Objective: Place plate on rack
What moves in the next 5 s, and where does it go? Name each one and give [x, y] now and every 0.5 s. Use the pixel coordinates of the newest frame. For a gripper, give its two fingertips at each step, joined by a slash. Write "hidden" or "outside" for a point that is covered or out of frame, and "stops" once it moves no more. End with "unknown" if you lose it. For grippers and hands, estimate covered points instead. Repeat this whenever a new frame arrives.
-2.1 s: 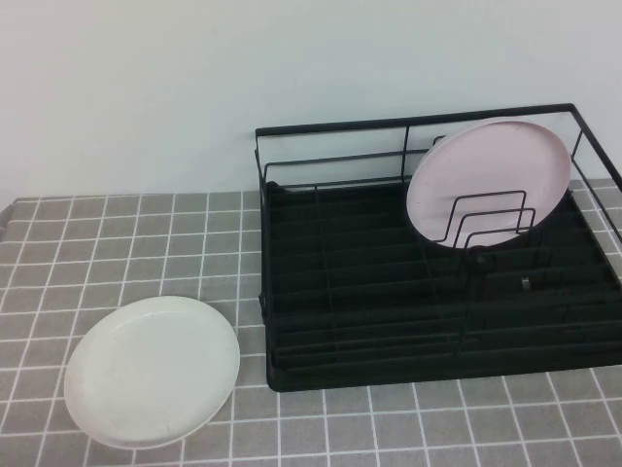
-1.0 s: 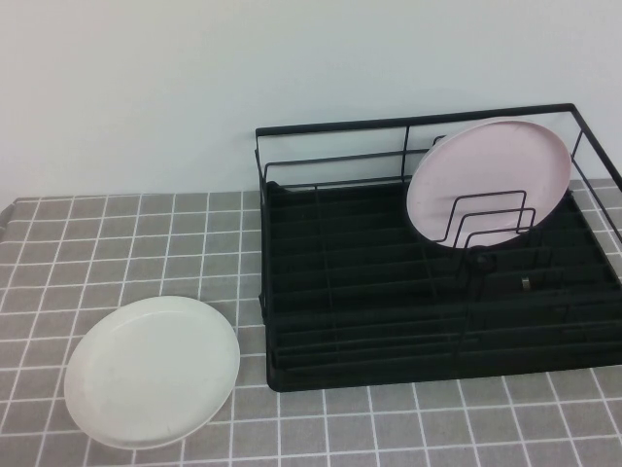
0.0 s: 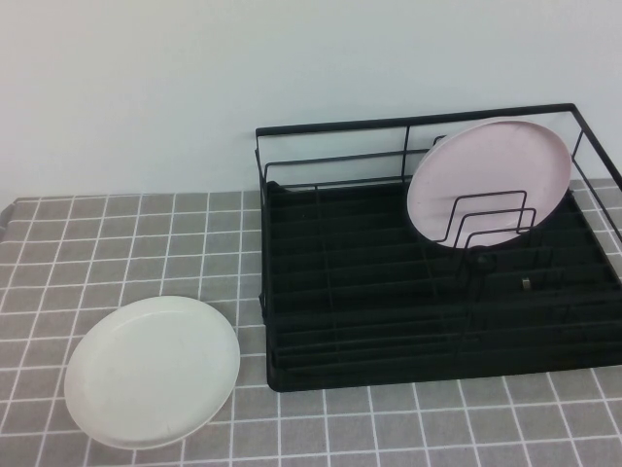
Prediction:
white plate: [152, 373] [152, 373] [152, 373] [152, 373] [152, 373] [152, 373] [152, 373] [152, 373] [159, 370] [159, 366] [147, 336]
robot's left gripper: outside outside outside [66, 286]/[66, 286] [104, 299]/[104, 299] [104, 317]/[104, 317] [81, 317]/[92, 315] [91, 337]/[116, 332] [125, 330]/[137, 326] [128, 329]/[128, 329] [113, 291]/[113, 291]

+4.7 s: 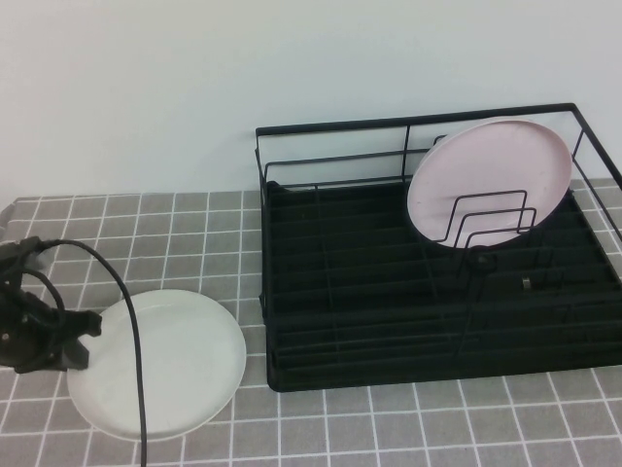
white plate: [156, 365] [140, 317] [213, 293] [286, 269] [369, 303] [416, 338] [437, 351] [460, 366] [485, 378] [510, 309] [530, 185]
robot's left gripper: [122, 316]/[122, 316] [99, 260]/[99, 260] [67, 178]/[67, 178] [186, 186]/[186, 186] [318, 249]/[318, 249] [340, 270]/[341, 270] [363, 277]/[363, 277] [363, 263]/[408, 270] [400, 276]/[415, 281] [301, 213]/[301, 213] [239, 251]/[239, 251]
robot's right gripper: outside outside outside [561, 354]/[561, 354] [512, 340]/[528, 336] [514, 330]/[536, 328] [519, 333]/[535, 331] [527, 336]/[527, 336] [557, 356]/[557, 356] [571, 287]/[571, 287] outside

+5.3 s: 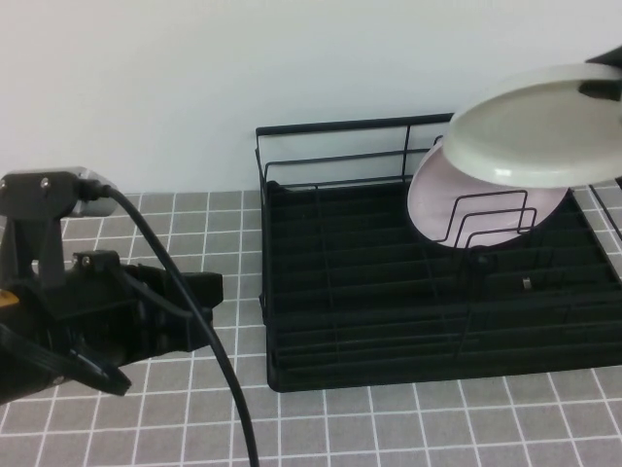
white plate: [544, 126] [509, 161] [493, 205] [497, 197] stops
robot's left gripper: [244, 260]/[244, 260] [241, 258]/[241, 258] [238, 252]/[238, 252] [242, 255]/[242, 255] [277, 344]/[277, 344] [246, 395]/[246, 395] outside [151, 405]/[152, 405] [158, 417]/[158, 417] [155, 412]/[155, 413] [31, 334]/[31, 334]
robot's right gripper: [583, 72]/[583, 72] [532, 118]/[532, 118] [506, 172]/[509, 136] [496, 144]/[508, 93] outside outside outside outside outside outside outside

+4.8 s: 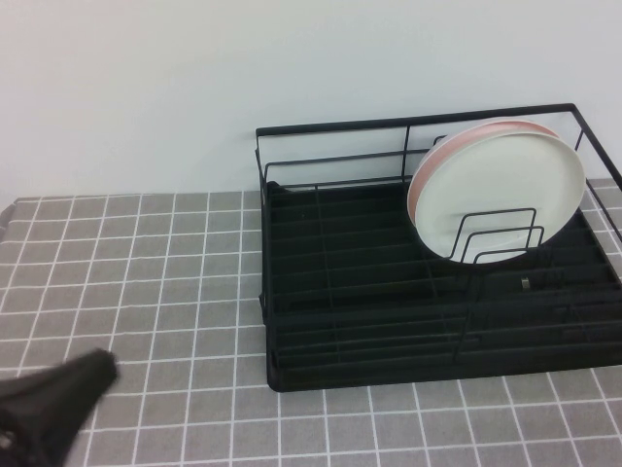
robot's left gripper: [104, 352]/[104, 352] [0, 388]/[0, 388] outside outside stops

